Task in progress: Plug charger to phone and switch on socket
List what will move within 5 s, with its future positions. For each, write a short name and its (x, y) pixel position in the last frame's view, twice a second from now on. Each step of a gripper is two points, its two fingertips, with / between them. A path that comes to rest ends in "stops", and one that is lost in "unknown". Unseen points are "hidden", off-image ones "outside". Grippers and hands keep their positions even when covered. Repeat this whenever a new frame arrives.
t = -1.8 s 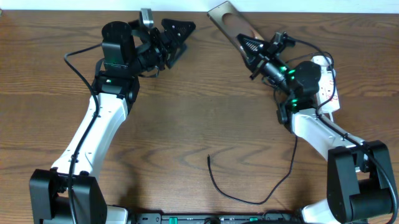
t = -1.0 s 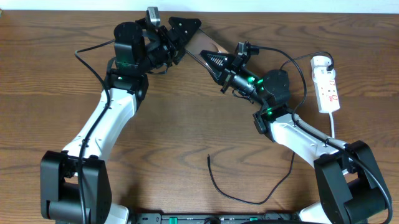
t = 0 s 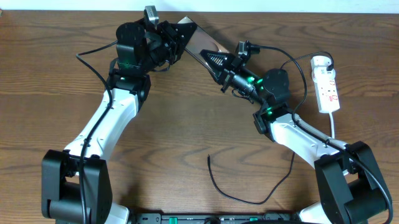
Galaxy smartphone: (202, 42) (182, 52) (162, 61) (154, 71) (159, 91) (150, 108) (135, 104) stops
robot's left gripper: (195, 26)/(195, 25) (189, 24)/(189, 23) (143, 32)/(143, 32) (156, 48)/(156, 47) (169, 77)/(169, 77) (153, 87)/(153, 87) (129, 84)/(129, 83) stops
robot's right gripper: (202, 54)/(202, 55) (201, 49)/(195, 68) (207, 67)/(213, 82) (226, 72)/(250, 85) (246, 87)/(277, 93) (219, 125)/(248, 124) (203, 154)/(226, 152) (206, 165)/(223, 163) (209, 166)/(216, 165) (210, 166)/(214, 165) (206, 161)/(215, 160)

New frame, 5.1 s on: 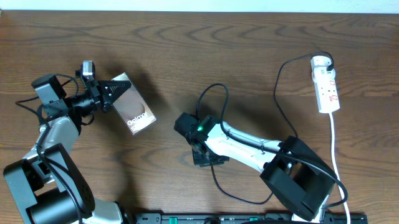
Galaxy smartphone: (133, 103) (133, 103) (133, 103) (133, 103) (136, 102) (142, 94) (131, 86) (130, 86) (129, 86) (133, 88) (145, 90)
black charger cable: (297, 139) (298, 139) (293, 142) (279, 148) (271, 145) (271, 143) (281, 142) (291, 135) (300, 128) (285, 140) (273, 139)
robot's left gripper: (129, 84)/(129, 83) (129, 84)/(129, 83) (129, 84)/(129, 83) (129, 84)/(129, 83) (137, 84)/(136, 84) (142, 71)/(142, 71) (126, 65)/(126, 65) (125, 65)/(125, 65) (126, 66)/(125, 65) (128, 67)/(128, 67) (148, 70)/(148, 69)
robot's right gripper: (207, 161)/(214, 160) (209, 164)/(215, 163) (212, 163)/(212, 163) (184, 145)/(184, 145) (175, 148)/(175, 148) (169, 140)/(169, 140) (203, 128)/(203, 128) (233, 148)/(233, 148) (234, 166)/(234, 166) (199, 128)/(199, 128) (176, 134)/(176, 134)

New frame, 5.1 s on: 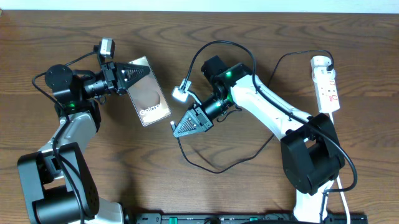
robot's right gripper: (175, 134)/(175, 134) (172, 135)/(172, 135) (169, 134)/(169, 134) (169, 134)/(169, 134) (168, 133)/(168, 133) (167, 131)/(167, 131) (167, 132)/(167, 132) (167, 132)/(167, 132) (169, 131)/(169, 131) (173, 125)/(173, 125) (174, 125)/(174, 125)

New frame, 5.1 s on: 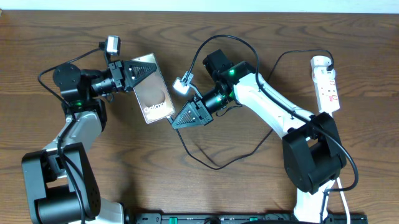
Galaxy smartphone: (152, 88) (153, 82) (153, 79) (154, 79) (156, 79) (156, 79) (156, 78) (155, 77) stops
robot's left gripper: (155, 67)/(155, 66) (153, 60)/(153, 59) (152, 57)/(152, 57) stops
robot's right gripper: (174, 125)/(174, 125) (172, 128)/(172, 128) (174, 122)/(174, 122) (175, 119)/(175, 119) (175, 118)/(175, 118) (175, 118)/(175, 118) (174, 118)/(174, 118) (173, 116)/(173, 116) stops

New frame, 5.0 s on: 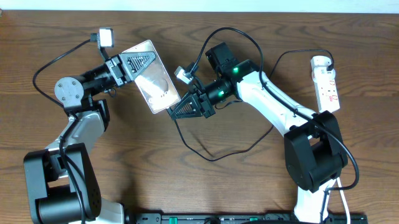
Galaxy smartphone: (153, 77) (152, 75) (153, 77) (150, 85) (130, 89) (139, 113) (142, 127) (142, 135) (143, 137) (146, 138) (147, 139)
black charger cable: (269, 131) (269, 130) (269, 130) (267, 128) (260, 127) (268, 128) (272, 128) (273, 128) (274, 128) stops
robot's left gripper: (154, 55)/(154, 55) (155, 55)/(155, 55) (159, 59)/(160, 59) (157, 64)/(157, 64) (127, 68)/(127, 67) (137, 95)/(137, 95) (136, 116)/(136, 115) (134, 125)/(134, 124) (134, 126)/(135, 122) (134, 130)/(138, 121) (134, 136)/(138, 125)
robot's right gripper: (172, 115)/(172, 115) (171, 111)/(171, 111) (173, 111)/(171, 108) (177, 114)/(170, 102) (175, 108)/(184, 101) (182, 103)/(195, 99) stops

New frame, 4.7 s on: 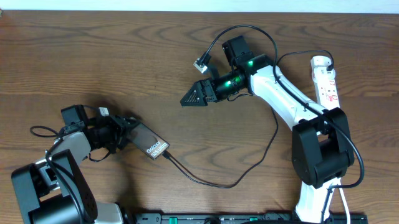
robot's left gripper: (134, 134)/(139, 123) (134, 138)/(138, 126) (133, 144)/(138, 131) (133, 145)/(138, 132) (133, 147)/(139, 134) (133, 148)/(139, 133) (123, 128)/(134, 113) (119, 123)/(132, 108) (120, 126)/(133, 111) stops
robot's right gripper: (183, 103)/(196, 99) (183, 103)/(196, 99) (183, 103)/(196, 99) (183, 103)/(196, 99) (183, 103)/(196, 99) (183, 103)/(196, 99) (216, 92)/(236, 95) (302, 53)/(331, 62) (346, 54)/(374, 64) (319, 75)/(342, 81) (324, 68)/(349, 73)

